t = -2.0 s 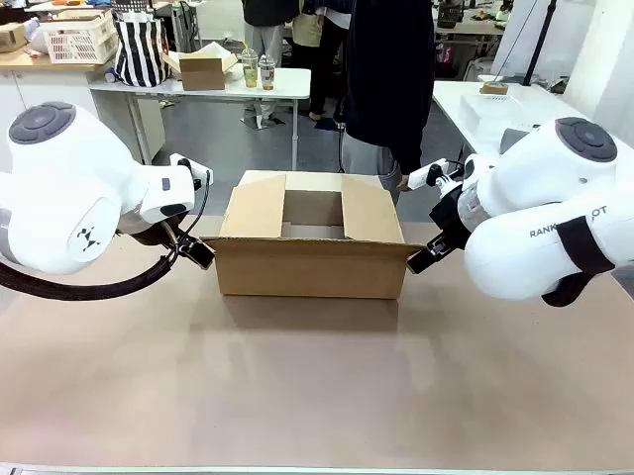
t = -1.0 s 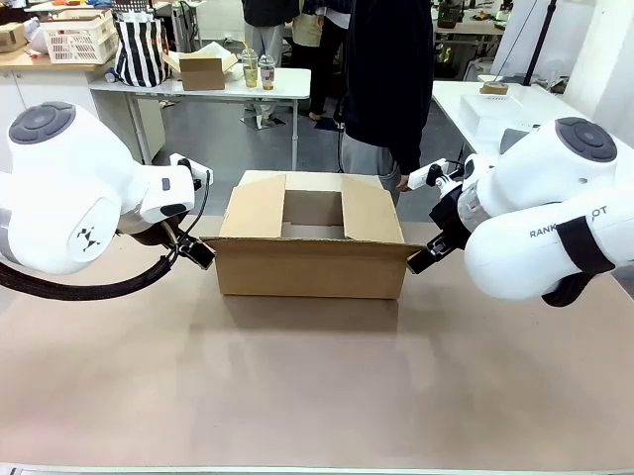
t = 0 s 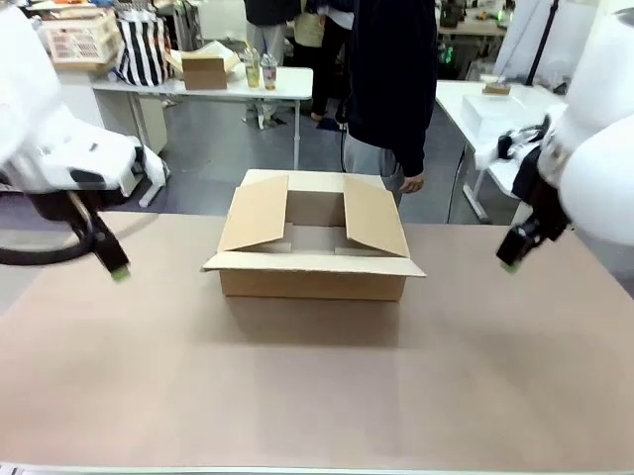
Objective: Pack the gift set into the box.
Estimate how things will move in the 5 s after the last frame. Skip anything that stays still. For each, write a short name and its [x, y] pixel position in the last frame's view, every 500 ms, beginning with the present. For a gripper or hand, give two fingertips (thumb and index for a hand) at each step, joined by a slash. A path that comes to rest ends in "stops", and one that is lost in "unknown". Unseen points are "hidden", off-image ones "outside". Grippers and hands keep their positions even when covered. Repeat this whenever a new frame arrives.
small white box: hidden hidden hidden hidden [551, 111] [551, 111] [543, 93] [530, 63] [506, 55] [502, 53] [499, 66]
hand on the left: [402, 189]/[413, 192] [399, 190]/[410, 193] [400, 190]/[411, 193] [398, 191]/[409, 194] [402, 195]/[413, 199] [399, 186]/[399, 194] [411, 174]/[405, 184] [433, 159]/[425, 170] [490, 85]/[493, 95] [516, 49]/[521, 63] [507, 68]/[512, 76]
hand on the right: outside outside outside outside outside [547, 117]/[563, 118] [534, 97]/[549, 103] [512, 65]/[525, 77] [487, 55]/[498, 57] [477, 53]/[490, 47] [479, 55]/[492, 53]
robot's left gripper: [116, 279]/[90, 244] [92, 162]/[38, 136] [110, 192]/[65, 169] [96, 123]/[88, 156] [88, 73]/[97, 134] [75, 74]/[87, 135] [192, 98]/[167, 147] [260, 170]/[214, 179] [293, 206]/[253, 190] [304, 215]/[266, 196] [289, 207]/[247, 193]
robot's right gripper: [548, 236]/[506, 264] [552, 191]/[500, 211] [541, 206]/[491, 221] [529, 170]/[502, 131] [522, 119]/[533, 47] [525, 134]/[528, 67] stops

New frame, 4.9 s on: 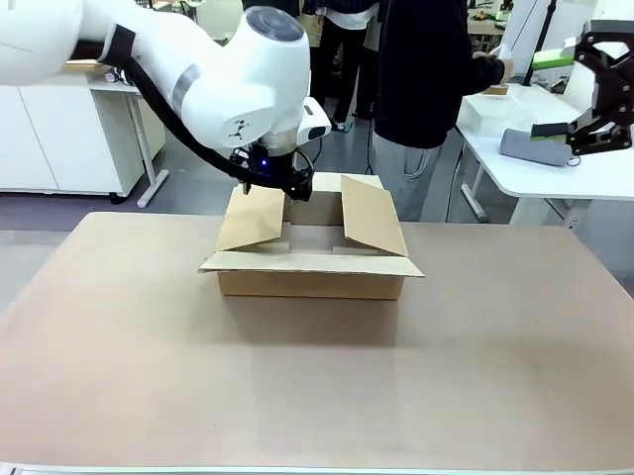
grey pouch with black zipper: [537, 146] [537, 146] [537, 146] [541, 138] [550, 118] [559, 97] [539, 104] [520, 111] [508, 116] stops
small white box: [498, 53] [501, 114] [499, 116] [498, 117] [498, 117] [498, 117] hidden hidden hidden hidden hidden
hand on the left: [505, 58]/[511, 66] [516, 106]/[513, 116] [537, 105]/[542, 106] [549, 100]/[558, 99] [548, 91]/[555, 94] [547, 81]/[553, 89] [538, 90]/[547, 93] [530, 99]/[541, 97] [525, 104]/[537, 99] outside outside
hand on the right: [479, 55]/[492, 53] outside outside outside outside outside outside outside outside outside [556, 116]/[564, 116]
robot's left gripper: [293, 208]/[253, 192] [287, 215]/[245, 203] [289, 218]/[246, 208] [279, 211]/[236, 199] [267, 182]/[222, 170] [226, 180]/[178, 171] [198, 179]/[148, 176] [187, 199]/[138, 205] stops
robot's right gripper: [529, 133]/[531, 66] [529, 133]/[531, 66] [529, 133]/[531, 66] [529, 133]/[531, 66] [530, 133]/[531, 66] [530, 133]/[532, 66] [530, 133]/[532, 66] [530, 133]/[532, 66] [530, 133]/[532, 66] [454, 158]/[426, 110] [407, 169]/[366, 138]

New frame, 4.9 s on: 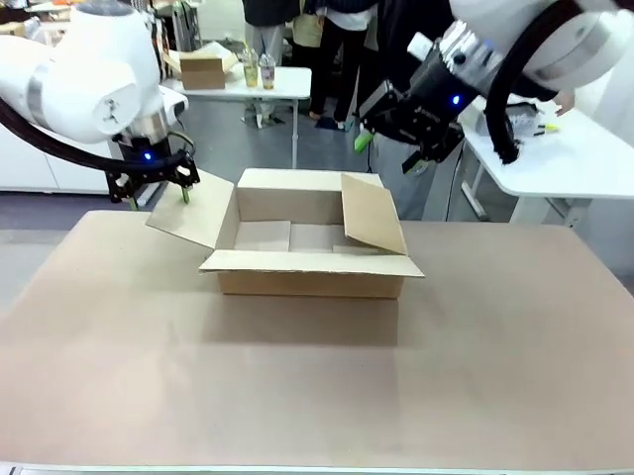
hand on the right: [558, 112]/[567, 110] [551, 132]/[555, 139] [557, 103]/[565, 107] outside outside outside outside outside outside outside outside
robot's right gripper: [407, 169]/[366, 138] [407, 169]/[366, 138] [403, 174]/[359, 151] [388, 218]/[343, 214] [371, 205]/[327, 208] [377, 216]/[335, 226] [403, 183]/[358, 195] [443, 177]/[394, 189] [415, 188]/[367, 188] [374, 215]/[330, 215] [396, 205]/[353, 216]

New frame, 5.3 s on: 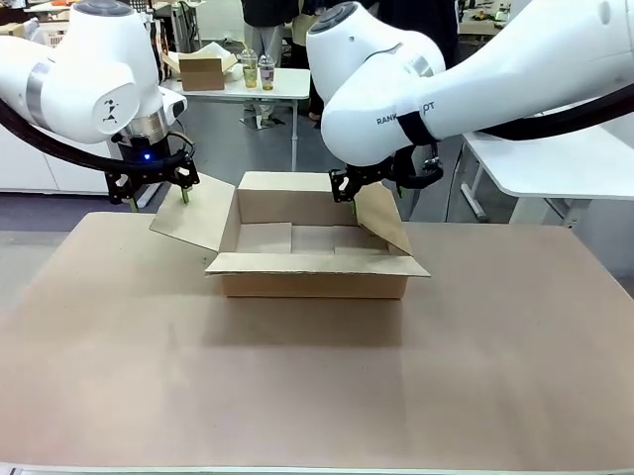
white plastic basket: hidden [474, 121] hidden [402, 130] [381, 131] [360, 129] [338, 129] [317, 159] [313, 218] [315, 232] [315, 230]
grey pouch with black zipper: hidden [479, 119] hidden [386, 123] [352, 124] [326, 119] [297, 118] [269, 145] [266, 207] [272, 225] [273, 224]
small white box: hidden hidden hidden hidden [398, 137] [384, 134] [364, 135] [349, 165] [347, 232] [348, 250] [348, 248]
hand on the left: outside [462, 121]/[456, 128] outside [371, 118]/[366, 128] [335, 117]/[330, 129] [309, 111]/[304, 125] [280, 109]/[273, 125] [250, 137]/[240, 153] [247, 199]/[236, 209] [251, 213]/[241, 226] [264, 210]/[248, 227]
hand on the right: outside outside outside outside outside outside [393, 113]/[400, 121] [378, 138]/[390, 146] [378, 198]/[391, 207] [378, 217]/[389, 229] [376, 216]/[387, 230]
robot's right gripper: [401, 196]/[358, 209] [427, 181]/[381, 195] [461, 181]/[414, 194] [490, 200]/[440, 208] [487, 209]/[438, 215] stops

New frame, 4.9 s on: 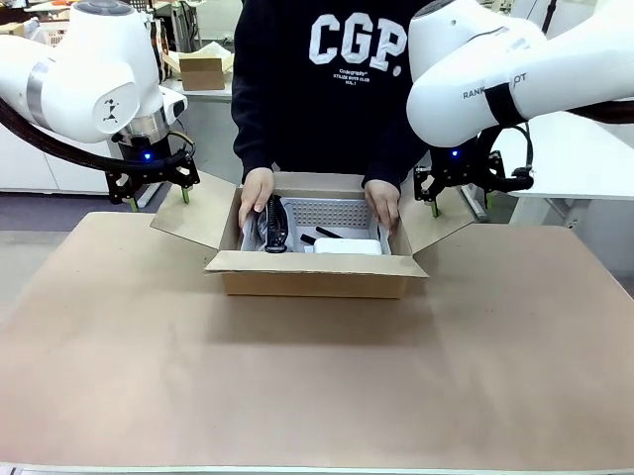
hand on the left: [259, 209]/[242, 226] [284, 217]/[273, 235] [303, 220]/[301, 241] outside outside outside outside outside outside outside [205, 181]/[197, 202]
hand on the right: [376, 217]/[387, 230] [376, 215]/[388, 230] [376, 214]/[388, 229] outside outside outside outside outside outside [410, 215]/[412, 222] [436, 201]/[435, 207]
robot's left gripper: [186, 201]/[138, 208] [186, 201]/[138, 208] [186, 201]/[138, 208] [186, 201]/[138, 208] [186, 201]/[138, 208] [186, 201]/[138, 208] [186, 201]/[138, 208] [188, 184]/[140, 195] [157, 114]/[126, 154] [21, 109]/[29, 171] [55, 98]/[57, 160]
robot's right gripper: [487, 208]/[438, 214] [487, 208]/[438, 214] [487, 208]/[438, 214] [487, 208]/[438, 214] [487, 208]/[438, 214] [487, 208]/[438, 214] [487, 208]/[438, 214] [476, 196]/[426, 198] [490, 154]/[450, 125] [601, 165]/[606, 109] [589, 172]/[589, 117]

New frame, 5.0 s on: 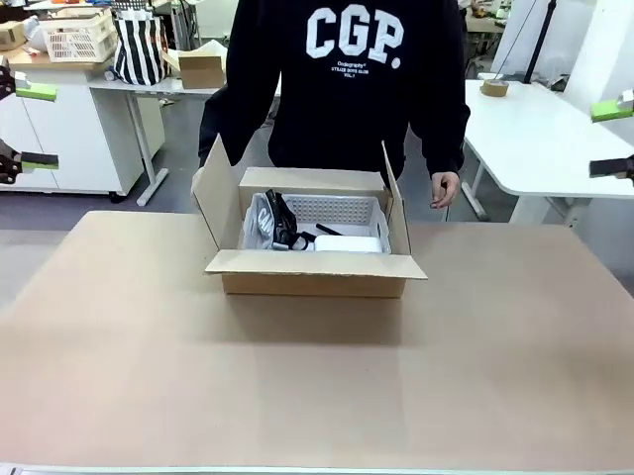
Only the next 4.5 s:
brown cardboard box: [313, 232] [314, 232] [314, 233] [314, 231] [314, 231] [314, 240] [315, 242] [314, 244] [313, 248] [311, 251]
hand on the left: [205, 181]/[197, 202] [228, 184]/[216, 204] [244, 190]/[229, 206] [246, 195]/[229, 208] [252, 198]/[231, 210] [268, 205]/[238, 213] [296, 214]/[274, 220] [306, 219]/[283, 229] [303, 220]/[270, 239] [300, 221]/[256, 248]
hand on the right: [436, 201]/[435, 207] [410, 197]/[413, 207] [393, 196]/[398, 207] [383, 199]/[392, 209] [364, 203]/[378, 211] [343, 205]/[358, 212] [339, 206]/[354, 213] [342, 209]/[358, 216] [346, 212]/[365, 221] [351, 215]/[371, 226]

